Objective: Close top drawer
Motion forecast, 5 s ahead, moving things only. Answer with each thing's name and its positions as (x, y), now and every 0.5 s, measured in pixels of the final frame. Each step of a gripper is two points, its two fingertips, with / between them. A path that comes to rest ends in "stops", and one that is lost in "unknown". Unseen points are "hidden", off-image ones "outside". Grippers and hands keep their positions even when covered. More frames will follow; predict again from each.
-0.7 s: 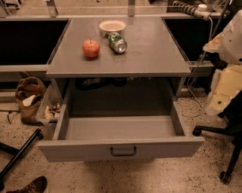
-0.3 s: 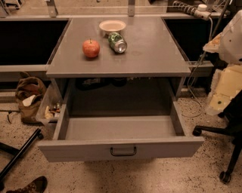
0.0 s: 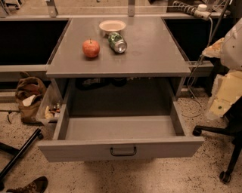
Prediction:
gray drawer with black handle: (121, 117) (121, 117) (121, 117) (121, 117) (121, 117) (121, 117) (121, 117) (121, 116) (120, 111) (120, 104) (120, 98)
robot gripper: (202, 53)/(210, 118) (193, 87)/(202, 149) (186, 107)/(195, 167) (181, 120)/(188, 178) (175, 132)/(182, 189) (168, 141)/(172, 191) (163, 146)/(168, 191) (159, 148)/(164, 191) (155, 141)/(159, 182) (150, 133)/(154, 168) (147, 127)/(149, 158)

